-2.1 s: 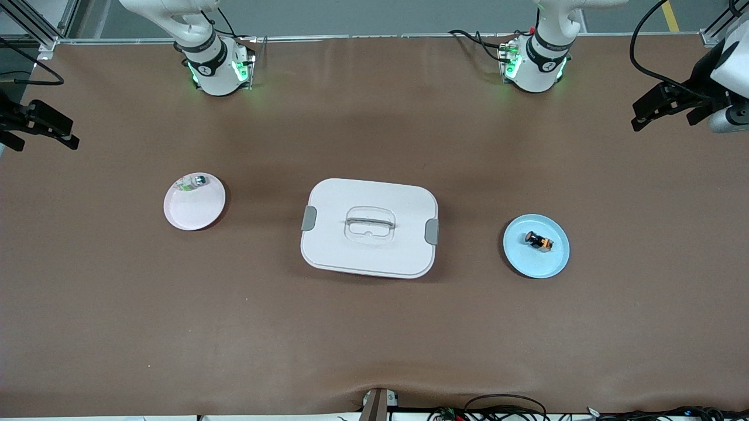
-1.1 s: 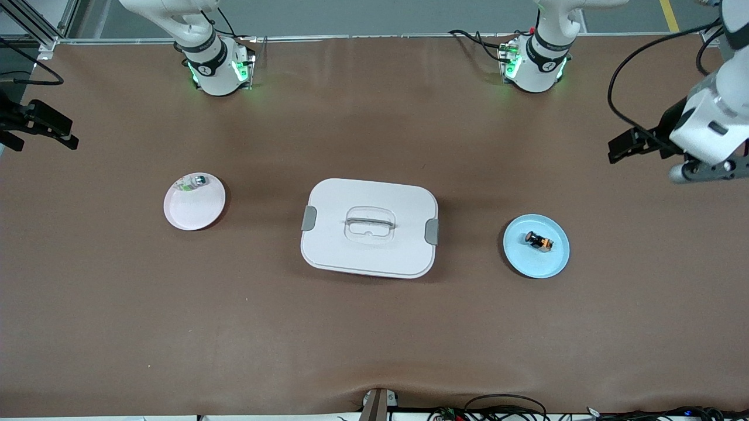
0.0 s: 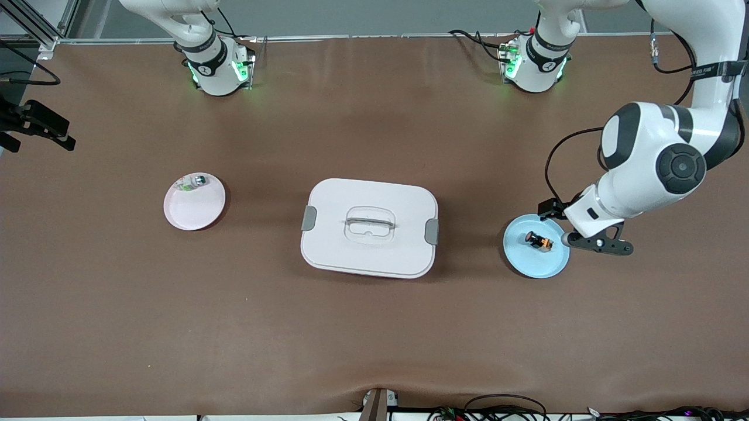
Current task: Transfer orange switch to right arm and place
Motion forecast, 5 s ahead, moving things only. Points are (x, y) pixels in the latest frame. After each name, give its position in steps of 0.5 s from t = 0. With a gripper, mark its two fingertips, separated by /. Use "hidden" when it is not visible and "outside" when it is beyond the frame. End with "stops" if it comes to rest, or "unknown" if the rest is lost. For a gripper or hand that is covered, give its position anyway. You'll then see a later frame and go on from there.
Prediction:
orange and black switch: (538, 241) (538, 241) (538, 241) (538, 241) (538, 241) (539, 240) (531, 234) (500, 220) (455, 210) (407, 195) (377, 190)
robot's left gripper: (543, 218)/(580, 225) (550, 227)/(582, 237) (535, 228)/(565, 239) (526, 232)/(555, 244) (524, 234)/(552, 246) (527, 237)/(549, 247) (527, 231)/(548, 238) (492, 221)/(516, 221) (451, 211)/(473, 202) (395, 191)/(417, 178) (369, 195)/(387, 176)
robot's right gripper: (21, 148)/(72, 146) (20, 148)/(71, 146) (19, 148)/(71, 146) (21, 148)/(72, 147) (24, 150)/(75, 148) (24, 150)/(75, 148) (24, 150)/(75, 148) (28, 150)/(79, 148) (74, 163)/(119, 157) (97, 158)/(139, 150) (155, 136)/(195, 130)

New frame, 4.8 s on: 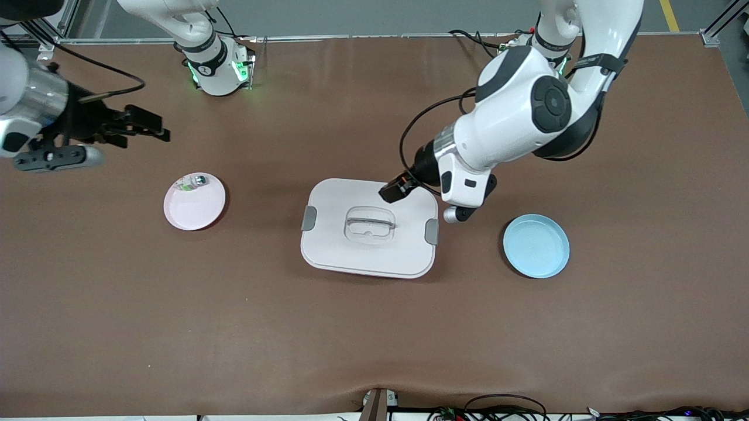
orange and black switch: (387, 192) (361, 188) (341, 184) (324, 172) (312, 158) (310, 154) (310, 154) (310, 154) (310, 154) (302, 158) (251, 163)
robot's left gripper: (383, 195)/(403, 177) (353, 196)/(367, 173) (334, 196)/(344, 171) (316, 186)/(323, 159) (305, 174)/(313, 147) (305, 174)/(312, 147) (303, 173)/(310, 146) (303, 173)/(310, 146) (303, 173)/(310, 146) (307, 182)/(316, 145) (359, 214)/(365, 175)
robot's right gripper: (127, 143)/(166, 137) (199, 131)/(237, 125) (255, 131)/(282, 124) (278, 144)/(301, 140) (285, 162)/(308, 161) (292, 159)/(317, 157) (299, 150)/(325, 148) (303, 151)/(323, 150) (310, 151)/(322, 150) (308, 151)/(319, 150) (244, 150)/(257, 146)

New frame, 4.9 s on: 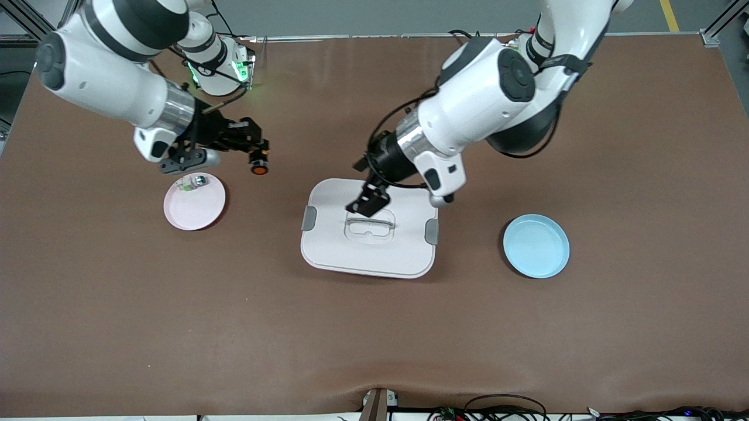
orange and black switch: (258, 163) (190, 171) (158, 185) (161, 194) (171, 197) (181, 201) (187, 202) (193, 203) stops
robot's left gripper: (350, 210)/(357, 171) (448, 246)/(461, 210) (515, 239)/(549, 219) (592, 216)/(635, 209) (603, 201)/(650, 196) (634, 184)/(685, 179) (652, 162)/(706, 156) (649, 147)/(702, 141) (645, 141)/(697, 136) stops
robot's right gripper: (252, 150)/(266, 146) (169, 166)/(184, 157) (138, 187)/(150, 175) (144, 198)/(154, 186) (157, 203)/(166, 191) (165, 207)/(172, 195) (175, 208)/(180, 196) (180, 210)/(185, 198) stops

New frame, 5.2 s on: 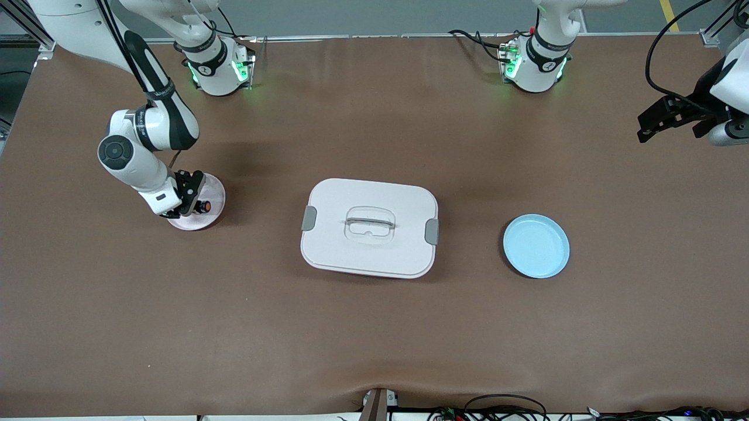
robot's right gripper: (184, 212)/(190, 197) (176, 224)/(187, 197) (166, 229)/(179, 201) (157, 226)/(179, 203) (154, 218)/(184, 207) (153, 205)/(183, 210) (128, 204)/(161, 210) (99, 198)/(138, 205) (49, 186)/(93, 185) (13, 177)/(63, 176) outside/(46, 160)

